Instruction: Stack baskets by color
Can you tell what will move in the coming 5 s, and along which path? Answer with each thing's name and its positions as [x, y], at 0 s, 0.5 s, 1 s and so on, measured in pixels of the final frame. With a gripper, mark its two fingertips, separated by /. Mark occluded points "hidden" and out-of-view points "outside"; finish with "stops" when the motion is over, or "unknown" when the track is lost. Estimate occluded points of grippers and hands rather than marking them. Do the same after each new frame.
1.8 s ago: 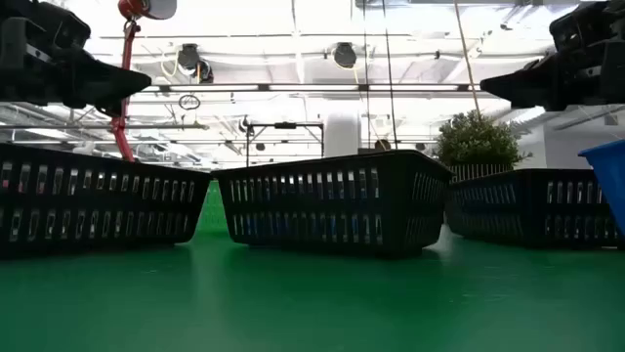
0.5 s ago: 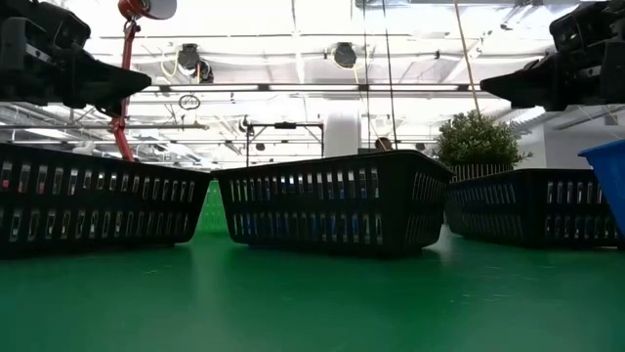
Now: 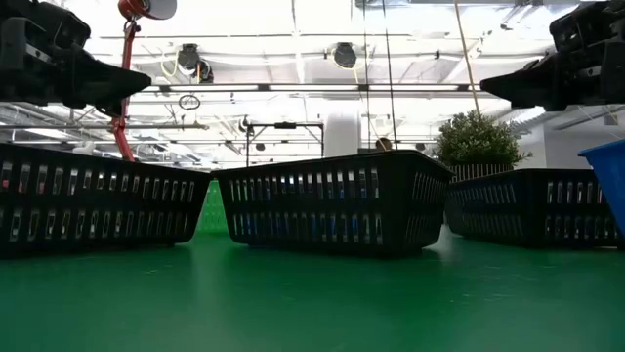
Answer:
robot's left gripper: [150, 80]/[148, 78] [150, 80]/[148, 79] [150, 80]/[148, 78] [150, 80]/[148, 79] [150, 80]/[148, 79] [150, 80]/[148, 79] [151, 81]/[148, 79] [151, 80]/[149, 78] [151, 73]/[149, 72] [150, 51]/[147, 49] outside
robot's right gripper: [479, 110]/[479, 110] [479, 109]/[479, 109] [479, 109]/[479, 109] [477, 106]/[477, 106] [477, 103]/[477, 103] [477, 99]/[477, 99] [481, 48]/[481, 48] outside outside outside outside

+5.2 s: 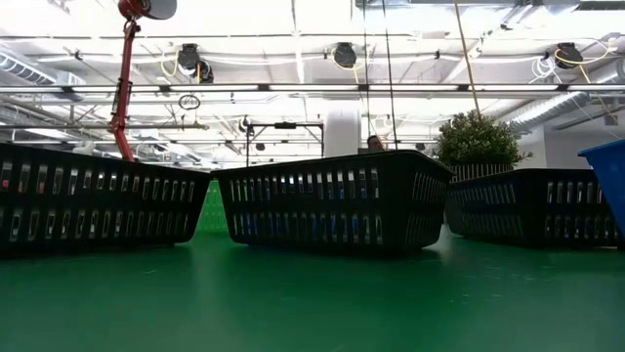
green plastic basket: hidden hidden hidden hidden hidden hidden hidden hidden hidden [417, 116] [426, 50]
robot's left gripper: outside outside outside outside outside outside [231, 13]/[233, 11] [223, 27]/[225, 25] [223, 27]/[225, 25] [225, 23]/[227, 20] [268, 3]/outside
robot's right gripper: outside outside outside outside [369, 75]/[371, 76] [379, 150]/[385, 152] [383, 184]/[395, 187] [390, 204]/[392, 204] [405, 175]/[405, 175] [451, 92]/[451, 92] [454, 43]/[454, 43]

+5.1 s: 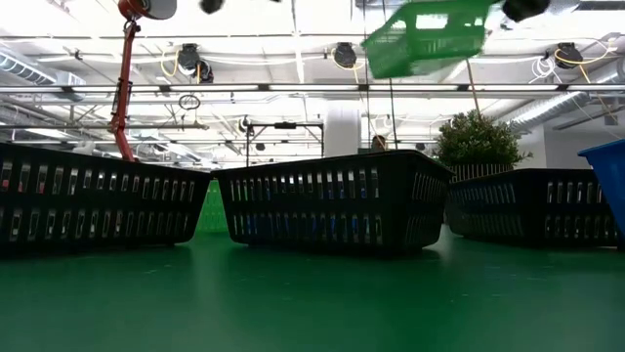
green plastic basket: [428, 37] [402, 32] [386, 36] [385, 42] [396, 49] [412, 49] [425, 44] [434, 38] [465, 21] [517, 5] hidden
robot's left gripper: outside [335, 25]/outside [348, 42]/[360, 22] [352, 44]/[352, 43] [348, 74]/[349, 73] [373, 83]/[373, 82] [378, 69]/[379, 67] [381, 64]/[385, 59] [398, 6]/outside [385, 2]/outside [385, 4]/outside
robot's right gripper: [440, 40]/[440, 40] [420, 34]/[420, 34] [403, 34]/[404, 34] [401, 26]/[406, 32] [435, 17]/[436, 42] outside [365, 55]/[361, 61] [376, 70]/[375, 70] [414, 54]/[414, 54] outside outside

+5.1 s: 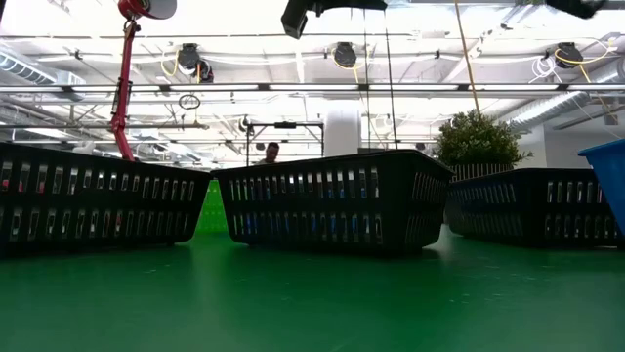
robot's left gripper: [385, 4]/outside [385, 1]/outside [385, 1]/outside [385, 2]/outside [385, 2]/outside [386, 2]/outside [386, 2]/outside [381, 9]/outside [266, 88]/[294, 67] [222, 135]/[245, 125] [178, 121]/[204, 106]
robot's right gripper: outside outside outside outside outside outside outside outside [484, 20]/[483, 43] [455, 52]/[460, 71] [450, 75]/[455, 91]

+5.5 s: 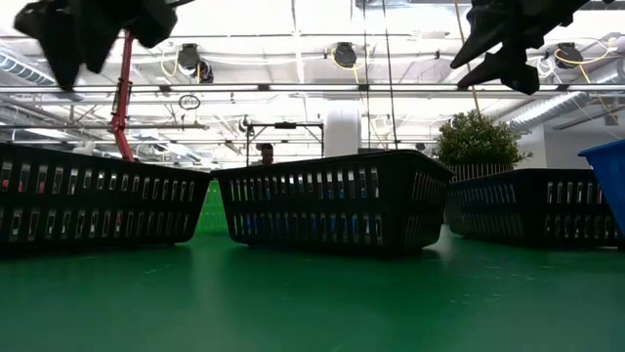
black plastic basket: [96, 200] [96, 200] [96, 200] [96, 200] [96, 200] [95, 186] [93, 115] [170, 99] [247, 82] [302, 71] [316, 68]
robot's left gripper: [58, 92]/[84, 76] [21, 84]/[52, 63] [11, 74]/[48, 48] outside/[39, 24] [8, 80]/[52, 57] [27, 192]/[50, 181] [24, 115]/[24, 113] [118, 32]/[118, 31] [220, 80]/[221, 79] [285, 84]/[285, 84] [288, 79]/[289, 79]
robot's right gripper: [449, 76]/[455, 92] [448, 79]/[454, 94] [447, 79]/[454, 94] [447, 79]/[454, 94] [447, 79]/[454, 94] [446, 78]/[453, 93] [442, 74]/[450, 90] [405, 16]/[410, 36] outside [356, 12]/[360, 23] [344, 55]/[349, 64]

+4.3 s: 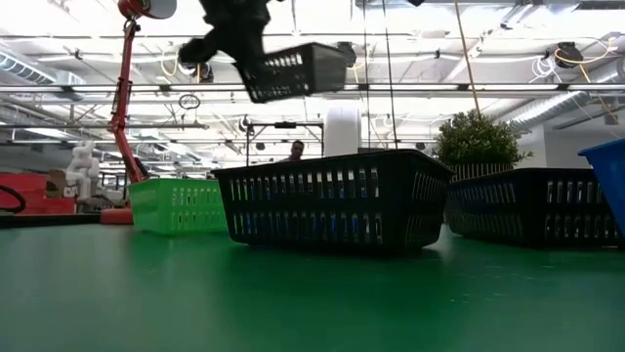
black plastic basket: [293, 72] [315, 69] [317, 66] [319, 65] [334, 82] [359, 84] [421, 31] [455, 14] [491, 30] [530, 65] [532, 85]
robot's left gripper: [269, 81]/[269, 80] [287, 81]/[288, 80] [288, 79]/[289, 79] [288, 79]/[289, 78] [294, 73]/[296, 71] [297, 55]/[320, 26] [278, 51]/[300, 22] [268, 59]/[290, 31] [247, 67]/[270, 41] stops
robot's right gripper: outside/[361, 3] [350, 49]/[354, 59] [346, 67]/[349, 76] [339, 72]/[341, 77] [348, 90]/[348, 90] [363, 87]/[363, 87] [402, 47]/[402, 47] [435, 24]/[435, 24] [451, 63]/[451, 63] [480, 108]/[479, 109] [480, 139]/[479, 140]

